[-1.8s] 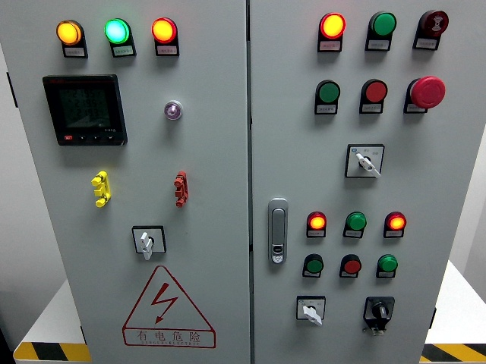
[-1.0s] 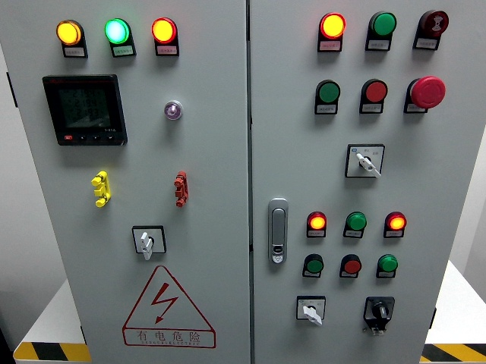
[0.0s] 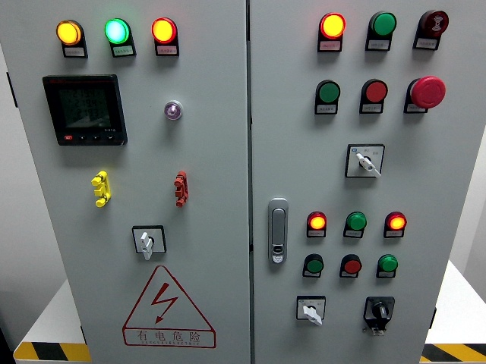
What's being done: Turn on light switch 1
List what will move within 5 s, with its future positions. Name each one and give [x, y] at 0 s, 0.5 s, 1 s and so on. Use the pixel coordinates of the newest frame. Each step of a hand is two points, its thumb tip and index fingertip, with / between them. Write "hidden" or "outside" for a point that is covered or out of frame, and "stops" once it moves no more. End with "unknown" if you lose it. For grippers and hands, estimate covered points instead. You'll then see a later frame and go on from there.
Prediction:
left hand: outside outside outside [181, 362]/[165, 360] [179, 346]/[164, 335] [175, 313]/[161, 300] [167, 289]/[154, 280] [161, 273]/[147, 267] [156, 259]/[140, 253] [155, 255]/[140, 253] [154, 251]/[140, 253]

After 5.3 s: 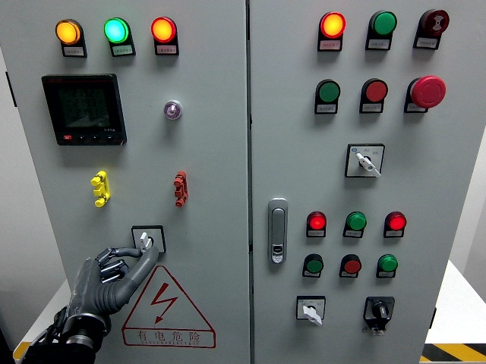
left hand: [153, 249]/[141, 253] [155, 246]/[141, 251] [155, 245]/[142, 252] [154, 241]/[142, 250] [153, 238]/[141, 249] [153, 239]/[142, 252] [152, 237]/[142, 252] [151, 236]/[141, 252] [152, 236]/[141, 252] [150, 237]/[142, 252] [148, 237]/[142, 251]

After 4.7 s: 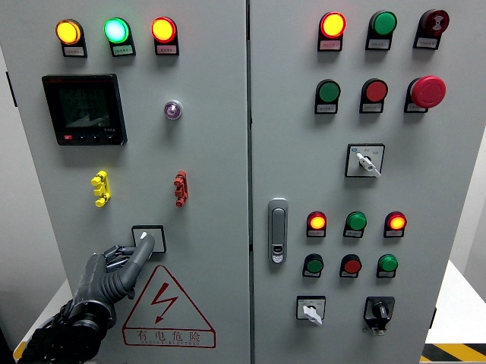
left hand: [149, 237]/[142, 252] [147, 237]/[143, 251] [142, 236]/[143, 250] [143, 236]/[143, 250] [152, 237]/[142, 251] [157, 247]/[141, 258] [153, 259]/[140, 269] [152, 324]/[139, 324] [152, 362]/[138, 356] outside outside

